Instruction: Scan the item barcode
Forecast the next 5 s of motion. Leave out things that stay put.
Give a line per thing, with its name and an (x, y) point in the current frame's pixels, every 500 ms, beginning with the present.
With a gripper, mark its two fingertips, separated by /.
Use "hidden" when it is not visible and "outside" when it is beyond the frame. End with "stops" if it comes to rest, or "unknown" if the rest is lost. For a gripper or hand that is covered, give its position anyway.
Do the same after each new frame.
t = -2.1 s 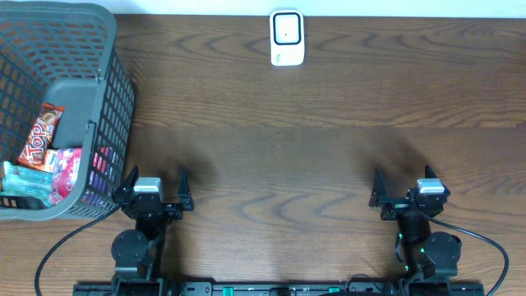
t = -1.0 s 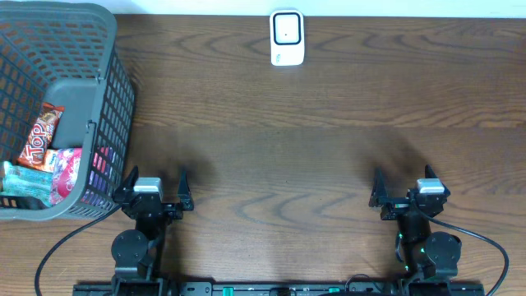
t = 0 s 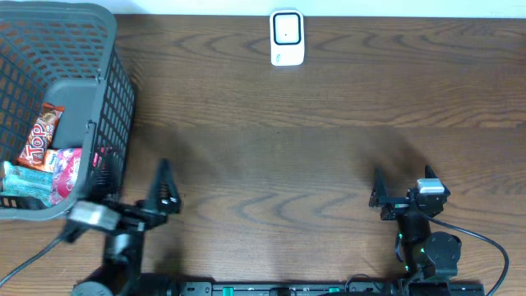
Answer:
left gripper: (109, 154)/(164, 159) (99, 111)/(146, 118) (111, 48)/(134, 85) (18, 71)/(31, 76) (41, 99)/(51, 100) (58, 120)/(68, 123) (63, 137)/(74, 133) (66, 149)/(79, 141) (66, 152)/(80, 143) (65, 156)/(80, 149) (56, 154)/(71, 148)

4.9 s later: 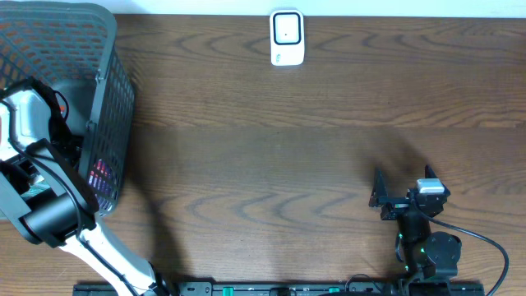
purple and red packet: (81, 179) (36, 136) (69, 92) (210, 95) (293, 116) (316, 127) stops
teal packet: (38, 186) (45, 187) (48, 187) hidden (48, 187) (48, 187) (48, 187) (48, 187) (47, 187) (45, 187) hidden
red Top chocolate bar: (41, 134) (41, 134) hidden hidden (41, 134) (41, 134) (41, 134) (41, 134) (41, 134) (43, 131) (47, 123)
left gripper: (64, 160)/(79, 155) (25, 131)/(37, 123) (64, 97)/(76, 100) (205, 94)/(213, 98) (287, 110)/(293, 98) (242, 124)/(249, 102) (100, 129)/(110, 111) (48, 149)/(62, 134) (51, 167)/(67, 156) (43, 164)/(59, 156) (24, 132)/(38, 124)

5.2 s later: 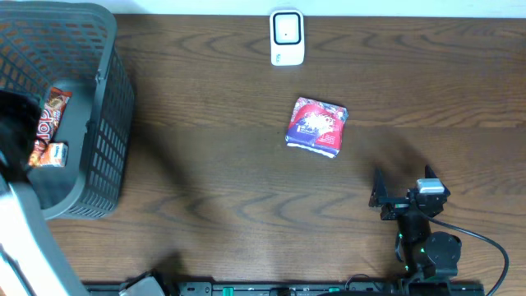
teal packet: hidden hidden (284, 112) (280, 120) (275, 131) stops
small orange pack: (48, 155) (48, 155) (48, 155) (48, 155) (48, 155) (48, 155) (48, 155) (48, 155) hidden hidden (42, 68)
left gripper: (16, 119)/(30, 111) (125, 124)/(139, 111) (234, 129)/(248, 111) (275, 134)/(291, 122) (270, 133)/(289, 131) (247, 115)/(267, 112) (147, 123)/(165, 115) (48, 132)/(62, 119) (49, 148)/(67, 139) (35, 115)/(53, 110) (40, 74)/(57, 73)

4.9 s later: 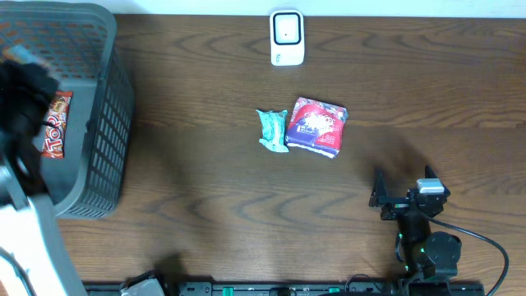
small orange pack: (20, 62) (102, 84) (184, 106) (239, 120) stops
red Top chocolate bar: (57, 123) (57, 123) (57, 123) (57, 123) (57, 123) (57, 123) (57, 123) (62, 124) (67, 125) (95, 72) (179, 71)
left gripper: (18, 69)/(35, 67) (99, 89)/(118, 87) (181, 109)/(201, 107) (199, 105)/(221, 109) (93, 55)/(115, 77) (45, 59)/(66, 77) (48, 105)/(66, 102) (54, 118)/(71, 114) (59, 131)/(75, 126) (91, 83)/(102, 79) (176, 82)/(186, 80)

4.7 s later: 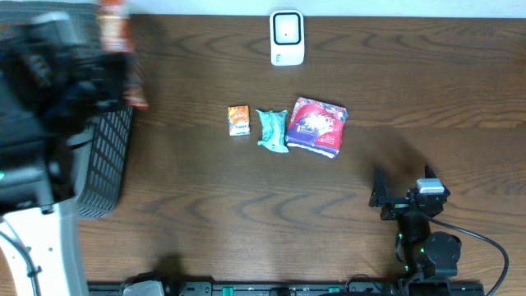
purple and red packet: (316, 127) (316, 127) (316, 127) (316, 127) (316, 127) (316, 127) (319, 127) (322, 128) (340, 124) (374, 120) (371, 128)
red Top chocolate bar: (122, 51) (230, 89) (253, 115) (255, 129) stops
left gripper: (120, 64)/(128, 61) (224, 98)/(236, 96) (242, 113)/(258, 109) (213, 98)/(229, 108) (184, 78)/(199, 104) stops
right gripper: (378, 169)/(428, 165) (378, 169)/(428, 165) (378, 169)/(428, 165) (378, 168)/(429, 165) (373, 173)/(421, 157) (371, 173)/(383, 146) (363, 164)/(357, 139) (348, 151)/(350, 135) (350, 135)/(354, 123) (367, 132)/(369, 117) (344, 143)/(348, 131)

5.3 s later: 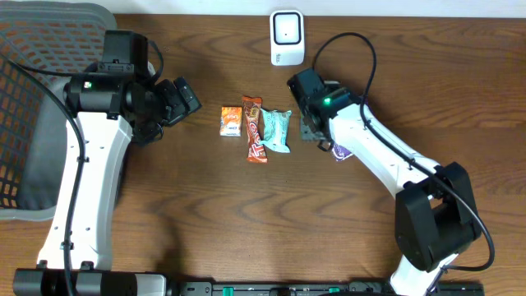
purple and red packet: (342, 130) (350, 128) (350, 128) (341, 131) (331, 133) (322, 136) (343, 133) (365, 130) (358, 131) (328, 134) (328, 134)
right gripper: (307, 138)/(317, 130) (348, 110)/(348, 86) (381, 119)/(381, 95) (362, 121)/(364, 102) (344, 123)/(347, 109) (325, 125)/(330, 115) (336, 130)/(341, 119) (347, 135)/(352, 123) (327, 130)/(336, 122) (306, 115)/(314, 104) (334, 110)/(332, 86)

